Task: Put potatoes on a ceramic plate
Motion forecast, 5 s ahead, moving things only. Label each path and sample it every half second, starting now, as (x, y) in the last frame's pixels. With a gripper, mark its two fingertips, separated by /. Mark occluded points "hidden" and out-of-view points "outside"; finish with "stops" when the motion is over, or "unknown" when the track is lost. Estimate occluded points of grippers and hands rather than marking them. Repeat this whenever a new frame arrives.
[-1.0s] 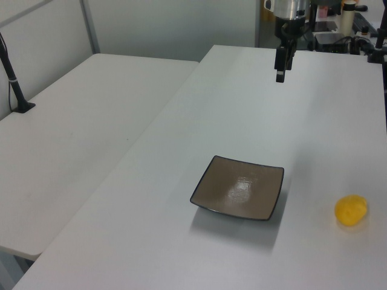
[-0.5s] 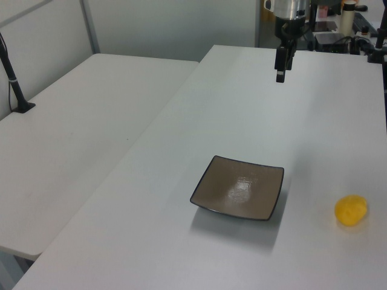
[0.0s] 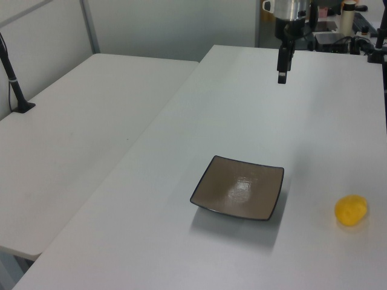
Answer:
yellow potato: (351, 210) (351, 210) (351, 210) (351, 210) (351, 210) (351, 210) (351, 210) (351, 210) (351, 211) (348, 210) (338, 205)
gripper: (287, 71)/(282, 83) (289, 87)/(294, 100) (299, 112)/(317, 125) (323, 140)/(349, 154) (335, 168)/(366, 183) (337, 183)/(370, 198) (334, 189)/(367, 204) (336, 197)/(369, 211) (339, 202)/(371, 215) (342, 204)/(366, 214) (331, 198)/(354, 211)

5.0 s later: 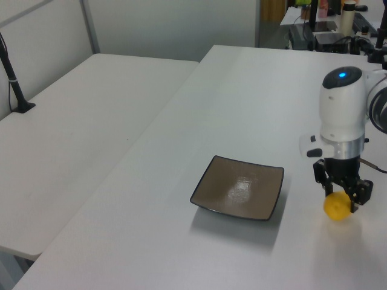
yellow potato: (339, 205) (312, 184) (278, 168) (259, 169) (256, 180) (244, 184) (234, 190) (232, 193) stops
gripper: (331, 198)/(354, 211) (308, 177)/(324, 192) (278, 162)/(285, 176) (259, 157)/(262, 172) (259, 154)/(263, 172) (268, 146)/(271, 164) (279, 114)/(278, 130) (283, 87)/(277, 102) (287, 58)/(278, 67) (289, 53)/(279, 62) (293, 56)/(285, 66)

